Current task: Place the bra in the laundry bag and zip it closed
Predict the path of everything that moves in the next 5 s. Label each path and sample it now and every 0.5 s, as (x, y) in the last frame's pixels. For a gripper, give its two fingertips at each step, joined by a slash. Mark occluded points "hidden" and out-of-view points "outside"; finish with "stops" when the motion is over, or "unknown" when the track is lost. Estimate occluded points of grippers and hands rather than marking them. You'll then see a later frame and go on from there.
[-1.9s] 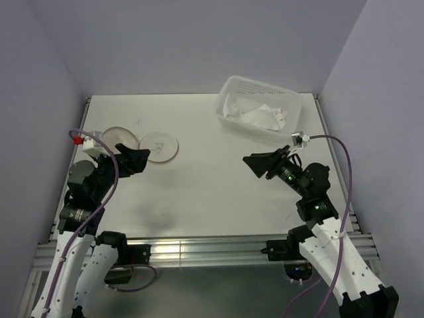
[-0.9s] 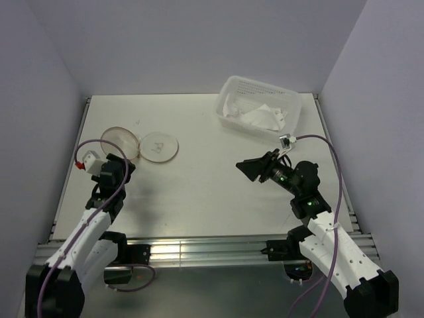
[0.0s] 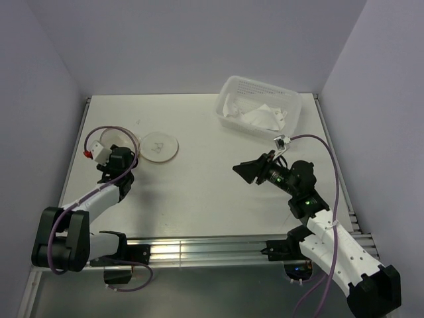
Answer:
white bra: (256, 115) (256, 115) (256, 115) (256, 115) (256, 115) (256, 115) (261, 97) (275, 137) (268, 170) (248, 157) (286, 166)
round mesh laundry bag: (139, 146) (144, 145) (160, 158) (168, 164) stops
robot's left gripper: (118, 164)/(126, 154) (132, 159)/(132, 159) (148, 164)/(148, 164) (144, 177)/(159, 165) (149, 161)/(165, 156) (144, 158)/(163, 158) (141, 159)/(160, 158) (138, 157)/(157, 156) (141, 159)/(160, 158) stops
robot's right gripper: (233, 167)/(240, 164) (233, 166)/(240, 164) (242, 147)/(249, 147) (239, 117)/(245, 118) (225, 108)/(235, 108) (228, 112)/(228, 112) (258, 84)/(258, 84) (299, 95)/(299, 95) (270, 136)/(270, 136) (249, 139)/(249, 139) (303, 125)/(303, 125)

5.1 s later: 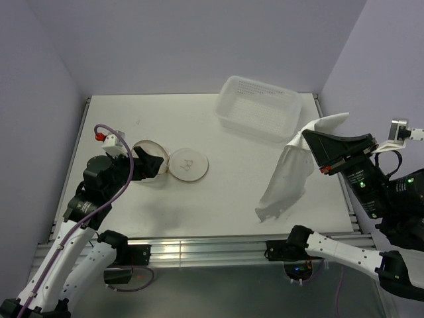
white bra: (293, 168) (249, 187) (235, 181) (233, 174) (237, 179) stops
robot's left gripper: (143, 159)/(162, 158) (150, 163)/(167, 161) (156, 161)/(171, 159) (173, 163)/(185, 162) (192, 176)/(204, 175) (203, 179)/(218, 177) (215, 172)/(225, 170) (224, 163)/(224, 163) (214, 163)/(227, 163) (211, 176)/(225, 177) (207, 180)/(221, 181)
robot's right gripper: (301, 127)/(301, 127) (239, 152)/(239, 152) (229, 138)/(229, 138) (232, 133)/(232, 133) (236, 159)/(236, 160) (231, 168)/(248, 171) (253, 170)/(265, 174) (255, 170)/(264, 174) (259, 175)/(264, 179) (260, 174)/(260, 174) (253, 188)/(257, 191)

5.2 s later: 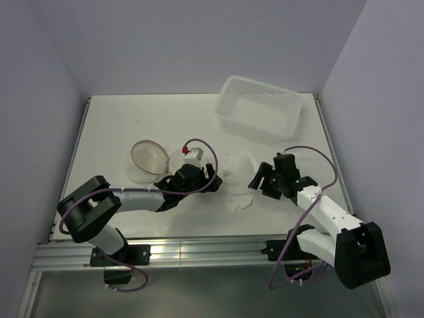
white bra: (237, 180) (238, 180) (238, 180) (238, 180) (238, 181) (236, 181) (229, 175) (225, 169) (217, 173) (209, 177) (209, 172)
robot's left gripper: (207, 179)/(221, 180) (206, 171)/(223, 172) (207, 155)/(225, 155) (216, 149)/(230, 149) (221, 155)/(225, 155) (222, 160)/(222, 160) (227, 150)/(227, 150) (226, 144)/(226, 144) (221, 150)/(221, 150) (218, 154)/(218, 154) (216, 154)/(216, 154)
robot's right gripper: (250, 186)/(263, 192) (253, 168)/(266, 177) (251, 169)/(257, 173) (254, 169)/(260, 173) (254, 167)/(260, 171) (251, 161)/(262, 168) (245, 157)/(256, 159) (244, 159)/(255, 149) (231, 159)/(241, 138) (216, 180)/(224, 162) (212, 176)/(213, 174)

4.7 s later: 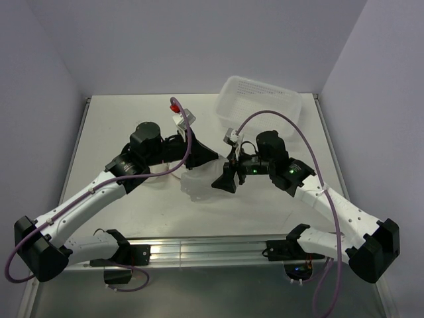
white bra: (205, 178) (213, 166) (208, 151) (185, 137) (161, 147) (165, 153) (181, 154) (175, 156) (174, 169) (170, 170) (170, 173)
round mesh laundry bag: (168, 164) (168, 164) (168, 164) (168, 164) (168, 163) (174, 164) (187, 168) (189, 173) (189, 179) stops
robot's left gripper: (218, 155)/(218, 155) (200, 144)/(212, 151) (134, 160)/(149, 153) (125, 164)/(134, 157) (134, 159)/(135, 159) (150, 161)/(150, 161) (171, 164)/(171, 164) (164, 175)/(164, 175) (163, 171)/(163, 171) (173, 173)/(173, 173) (173, 174)/(173, 174)
robot's right gripper: (211, 185)/(218, 168) (211, 171)/(212, 170) (208, 156)/(209, 155) (180, 138)/(181, 138) (161, 150)/(162, 149) (164, 157)/(165, 156) (179, 157)/(180, 156) (174, 159)/(175, 158) (171, 177)/(172, 176) (165, 172)/(166, 172) (162, 178)/(176, 182)

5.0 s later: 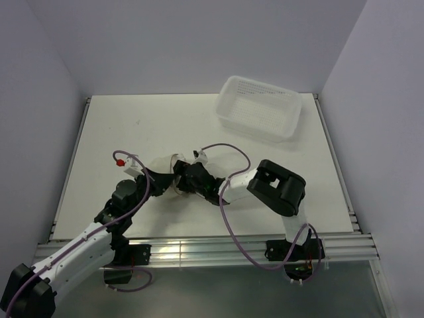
white bra: (170, 173) (180, 178) (181, 178) (182, 178) (182, 178) (183, 178) (194, 164) (194, 169) (203, 168) (211, 176) (206, 179)
round mesh laundry bag: (188, 180) (197, 184) (198, 184) (198, 184) (197, 184) (198, 183) (206, 165) (204, 164) (214, 159) (217, 170) (208, 175)
robot's left gripper: (173, 175)/(173, 175) (170, 175)/(170, 175) (169, 176)/(169, 176) (169, 176)/(169, 176) (169, 176)/(169, 176) (170, 176)/(170, 176) (172, 170)/(172, 170) (179, 166)/(179, 166) (186, 166)/(186, 166) (204, 184)/(204, 184) (193, 180)/(201, 180)
robot's right gripper: (163, 179)/(177, 183) (172, 179)/(190, 179) (177, 175)/(197, 173) (221, 173)/(229, 173) (239, 189)/(244, 189) (238, 188)/(238, 188) (246, 149)/(246, 149) (235, 143)/(235, 143) (243, 126)/(243, 126) (237, 136)/(237, 136) (232, 141)/(232, 141)

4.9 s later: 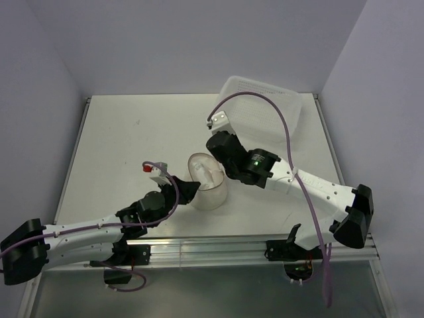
robot's left gripper: (195, 182)/(199, 182) (185, 174)/(191, 173) (188, 174)/(188, 174) (185, 176)/(185, 176) (184, 177)/(184, 177) (181, 174)/(181, 174) (179, 171)/(179, 171) (175, 155)/(187, 152) (194, 195)/(202, 192) (202, 191)/(211, 188) (202, 178)/(202, 178)
robot's right gripper: (229, 145)/(229, 145) (230, 142)/(230, 142) (200, 152)/(200, 152) (213, 157)/(226, 152) (222, 155)/(238, 155) (212, 156)/(224, 158) (217, 164)/(218, 165) (227, 161)/(227, 161) (228, 162)/(228, 162) (228, 169)/(228, 170) (225, 172)/(233, 180)

